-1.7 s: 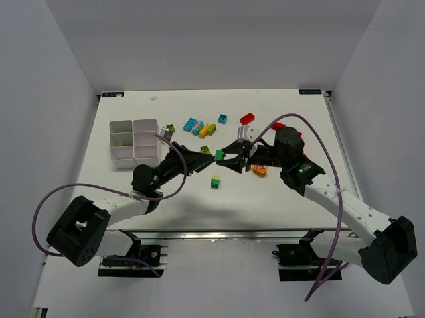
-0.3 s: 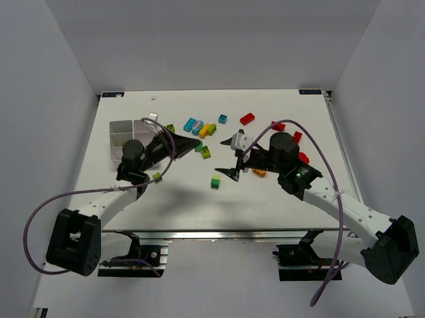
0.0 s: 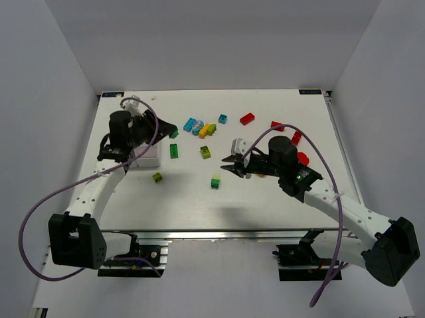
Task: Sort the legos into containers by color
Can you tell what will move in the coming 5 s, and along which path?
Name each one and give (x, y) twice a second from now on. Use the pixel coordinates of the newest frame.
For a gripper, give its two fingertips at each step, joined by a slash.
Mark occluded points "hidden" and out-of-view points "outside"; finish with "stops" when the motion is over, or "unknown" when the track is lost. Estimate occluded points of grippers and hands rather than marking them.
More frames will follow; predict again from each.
small dark green brick: (173, 133) (143, 131) (124, 130) hidden hidden hidden hidden hidden hidden hidden hidden
robot's left gripper: (171, 130)/(176, 127) (125, 125)/(132, 120) (116, 126)/(122, 122) (115, 124)/(121, 120) (112, 125)/(123, 119) (122, 127)/(128, 123) (172, 148)/(184, 146) (173, 146)/(188, 145) (168, 144)/(181, 145) (167, 148)/(180, 148) (172, 150)/(179, 149)
robot's right gripper: (220, 165)/(222, 160) (225, 164)/(225, 164) (227, 163)/(227, 163) (228, 162)/(229, 162) (228, 164)/(230, 159) (221, 165)/(225, 154) (233, 158)/(237, 152) (235, 157)/(242, 148) (235, 149)/(242, 140) stops

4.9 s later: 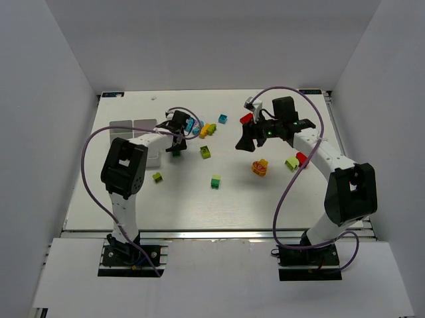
long dark green brick: (176, 150) (172, 138) (155, 128) (127, 125) (122, 124) (123, 129) (124, 131) hidden (124, 131) stops
robot's left gripper: (172, 150)/(179, 149) (178, 149)/(185, 148) (146, 127)/(151, 122) (118, 126)/(120, 118) (115, 126)/(116, 119) (115, 127)/(116, 117) (116, 124)/(117, 116) (120, 140)/(128, 123) (124, 158)/(134, 142) (128, 175)/(139, 159) (132, 182)/(142, 166)
robot's right gripper: (236, 147)/(243, 138) (236, 147)/(243, 138) (236, 146)/(243, 139) (236, 146)/(242, 139) (236, 146)/(242, 139) (235, 146)/(241, 139) (237, 157)/(239, 145) (243, 188)/(231, 171) (230, 186)/(214, 174) (223, 185)/(209, 175) (221, 183)/(214, 178)

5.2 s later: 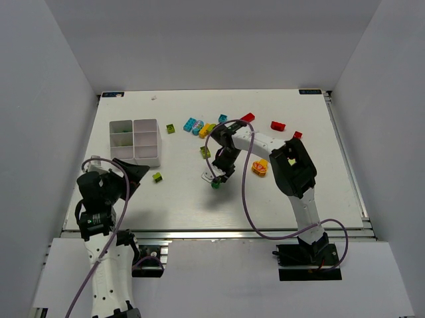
square dark green brick: (215, 184) (201, 172) (191, 166) (186, 168) (180, 170) (166, 160) (141, 140) (120, 123) (123, 127) (127, 129) hidden
small pale lime brick: hidden (206, 170) (195, 165) (191, 168) (190, 172) (194, 173) (198, 173) (201, 172) (201, 172) (199, 169) (188, 161)
robot's left gripper: (139, 181)/(148, 167) (152, 182)/(157, 170) (163, 184)/(169, 172) (177, 176)/(185, 165) (182, 171)/(185, 166) (165, 160)/(169, 155) (127, 125)/(132, 119) (114, 123)/(120, 117) (115, 127)/(121, 122) (114, 129)/(123, 120) (108, 130)/(117, 119)
robot's right gripper: (221, 182)/(214, 178) (207, 175)/(203, 167) (194, 169)/(194, 162) (190, 173)/(189, 166) (188, 175)/(188, 168) (194, 177)/(194, 169) (199, 177)/(199, 170) (201, 176)/(201, 168) (202, 175)/(202, 168) (202, 175)/(202, 168) (189, 166)/(189, 158)

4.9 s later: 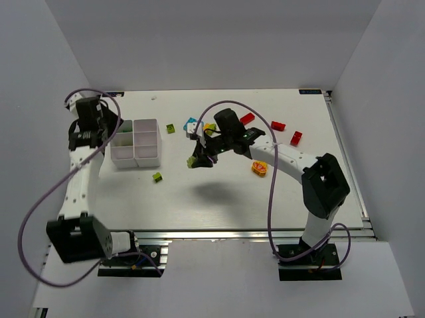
small pale lime brick: (191, 162) (162, 158) (133, 155) (123, 155) (127, 157) hidden hidden (129, 158) stops
robot's left gripper: (109, 129)/(118, 119) (98, 144)/(109, 130) (94, 154)/(106, 141) (95, 157)/(107, 143) (98, 157)/(109, 144) (126, 156)/(134, 148) (159, 176)/(171, 167) (155, 186)/(171, 177) (152, 176)/(168, 170) (150, 181)/(164, 175) (152, 178)/(160, 175)
robot's right gripper: (191, 167)/(191, 159) (139, 160)/(140, 152) (120, 154)/(122, 146) (124, 159)/(125, 151) (125, 164)/(128, 149) (155, 139)/(158, 119) (235, 141)/(240, 134) (250, 150)/(256, 142) stops

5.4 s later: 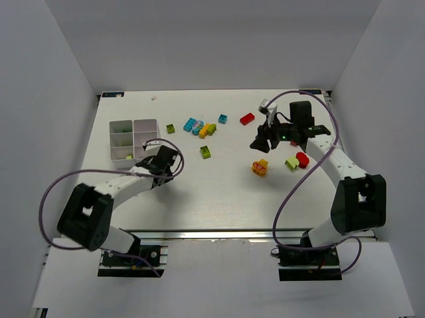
pale lime brick: (294, 162) (294, 162) (294, 162) (294, 162) (294, 162) (294, 162) (294, 162) (294, 162) (293, 161) (293, 162) (263, 154)
long lime green brick: (290, 165) (290, 165) (290, 165) (290, 165) (290, 165) (290, 165) (290, 165) (290, 165) (290, 164) (290, 165) (260, 155)
robot's left gripper: (157, 178)/(165, 176) (130, 149)/(137, 144) (120, 142)/(127, 137) (115, 143)/(128, 136) (127, 145)/(136, 139) (134, 157)/(145, 149) (136, 161)/(149, 151) (136, 165)/(150, 153) (139, 164)/(153, 152) (158, 160)/(171, 149) (196, 159)/(207, 150)
robot's right gripper: (250, 146)/(256, 138) (251, 144)/(251, 144) (251, 146)/(251, 145) (250, 148)/(254, 142) (263, 155)/(270, 147) (289, 171)/(294, 153) (305, 170)/(300, 152) (296, 173)/(290, 156) (294, 173)/(287, 156) (294, 171)/(289, 159) (271, 161)/(267, 150)

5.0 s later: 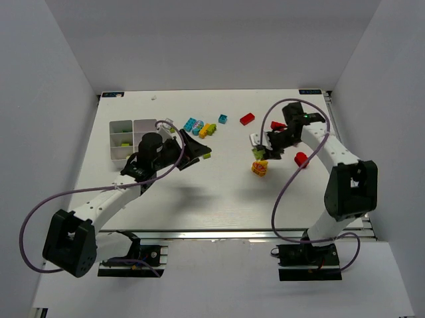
pale lime brick: (260, 153) (227, 155) (217, 155) (217, 155) (212, 159) (206, 165) (204, 170) (204, 171) (201, 170) hidden hidden
long lime green brick: (256, 154) (225, 157) (217, 155) (219, 153) (216, 158) (211, 166) (209, 171) (209, 172) (214, 176) (216, 175) (214, 169)
robot's left gripper: (200, 158)/(210, 150) (212, 159)/(223, 152) (213, 158)/(220, 153) (216, 155)/(220, 152) (208, 161)/(213, 160) (202, 167)/(207, 170) (203, 170)/(208, 174) (203, 170)/(208, 175) (201, 173)/(206, 178) (176, 159)/(184, 160) (118, 160)/(124, 154)
robot's right gripper: (261, 159)/(257, 147) (222, 161)/(220, 149) (217, 163)/(216, 150) (217, 166)/(215, 145) (225, 172)/(221, 152) (218, 177)/(209, 159) (211, 175)/(205, 165) (211, 176)/(206, 168) (213, 180)/(209, 173) (220, 183)/(217, 176) (215, 170)/(213, 162)

